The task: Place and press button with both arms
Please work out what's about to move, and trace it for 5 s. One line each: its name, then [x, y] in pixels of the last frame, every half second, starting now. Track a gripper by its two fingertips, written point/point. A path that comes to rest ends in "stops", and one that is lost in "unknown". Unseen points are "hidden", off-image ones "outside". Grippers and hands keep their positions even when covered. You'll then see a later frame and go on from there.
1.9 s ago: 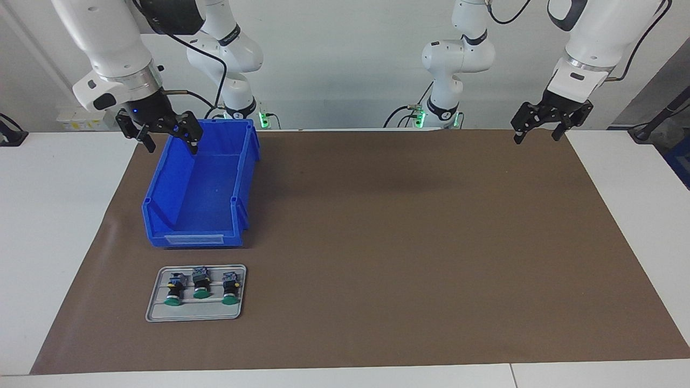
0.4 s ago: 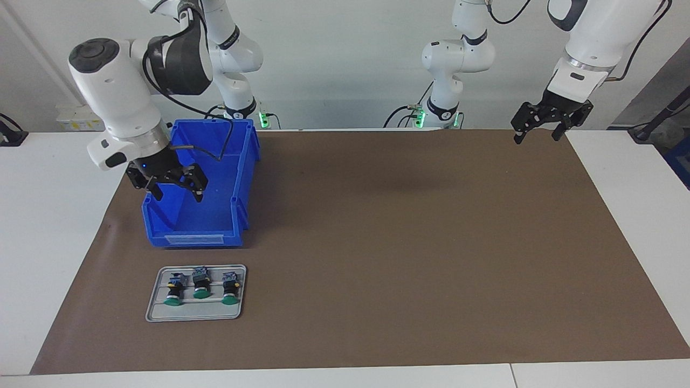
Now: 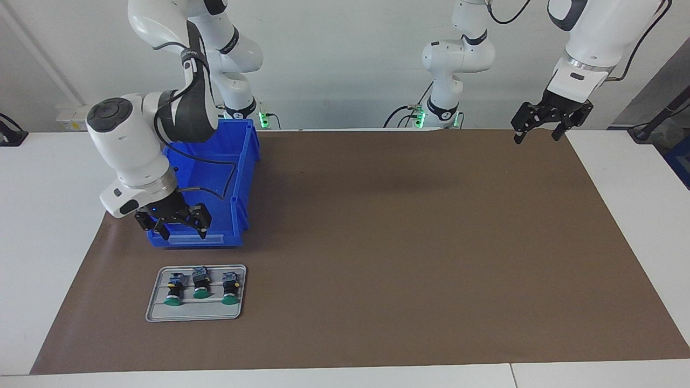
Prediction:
green push button: [201, 282] [201, 282] [201, 282] [201, 282] [201, 282] [196, 280] [203, 272] [250, 248] [289, 236] [323, 222] [357, 208]
robot's right gripper: [168, 236]/[202, 235] [171, 261]/[204, 258] [179, 278]/[211, 274] [183, 283]/[214, 279] [188, 283]/[215, 280] [192, 282]/[207, 280] [185, 261]/[201, 261] [254, 241]/[266, 247] [316, 219]/[324, 228] [360, 202]/[366, 211] [376, 198]/[380, 208]

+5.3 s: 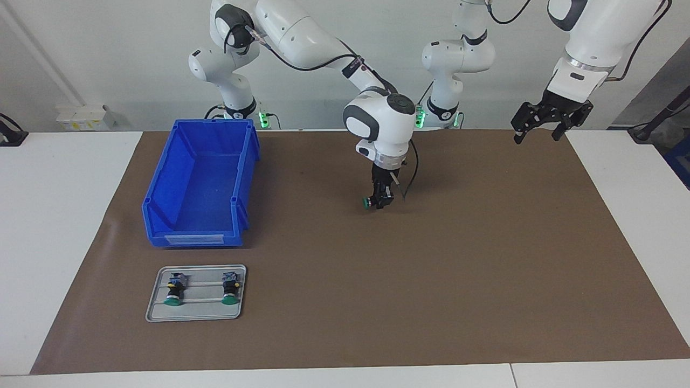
robot's left gripper: [520, 140]/[556, 137] [520, 140]/[556, 137] [517, 140]/[553, 137] [486, 150]/[524, 151] [440, 148]/[476, 156] [397, 157]/[424, 175] [377, 170]/[394, 192] [364, 185]/[377, 207] [358, 192]/[370, 214] [358, 192]/[368, 211] [359, 197]/[365, 209]
robot's right gripper: [376, 199]/[379, 208] [374, 200]/[376, 211] [362, 198]/[365, 215] [316, 185]/[324, 207] [266, 169]/[278, 192] [211, 159]/[234, 178] [166, 155]/[200, 165] [145, 153]/[185, 154] [148, 149]/[189, 147] [153, 145]/[195, 144] [148, 142]/[190, 142]

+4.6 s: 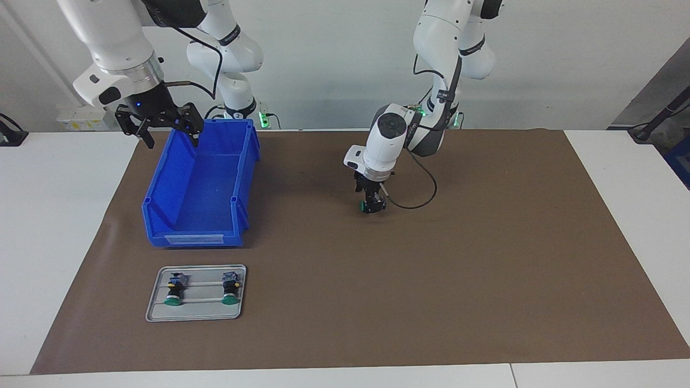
green push button: [373, 205] [371, 202] [372, 203] [373, 209] [379, 213] [390, 213] [403, 207] [409, 202] [409, 198] [400, 193] [392, 188]
robot's left gripper: [358, 192]/[367, 211] [359, 198]/[364, 208] [360, 200]/[365, 209] [359, 206]/[366, 215] [366, 213]/[372, 223] [381, 209]/[387, 220] [392, 202]/[398, 214] [405, 196]/[410, 209] [400, 191]/[405, 203] [394, 186]/[398, 197] [383, 181]/[386, 192]

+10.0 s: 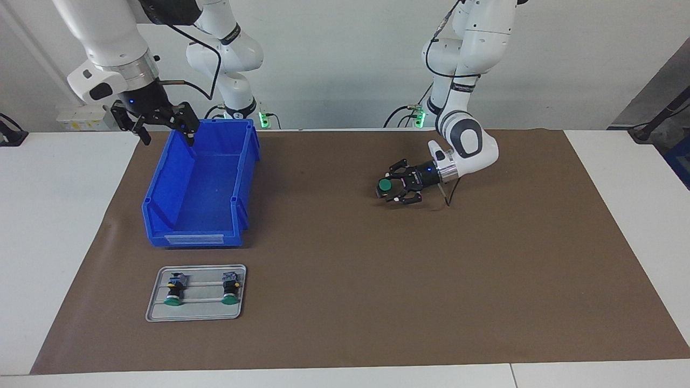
robot's left gripper: [380, 183]/[386, 201] [381, 179]/[390, 197] [382, 176]/[392, 194] [384, 178]/[399, 196] [379, 174]/[406, 188] [392, 171]/[425, 182] [416, 177]/[450, 187] [448, 185]/[483, 197] [464, 190]/[505, 205] [492, 188]/[535, 207] [495, 179]/[534, 198]

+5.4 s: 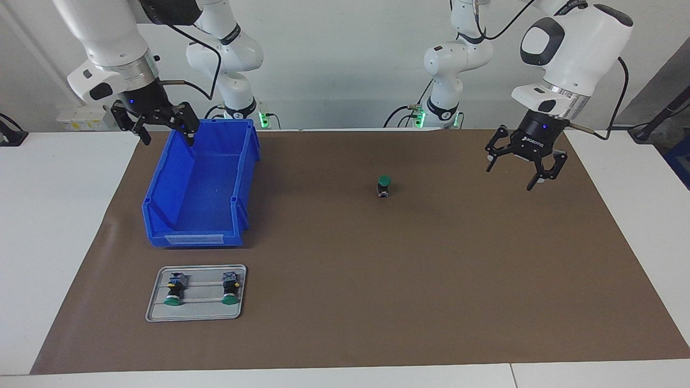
robot's left gripper: [493, 169]/[531, 184] [499, 157]/[538, 167] [467, 149]/[504, 153] [420, 140]/[446, 142] [405, 147]/[412, 149] [391, 170]/[393, 171] [385, 174]/[387, 174] [385, 177]/[387, 177] stops

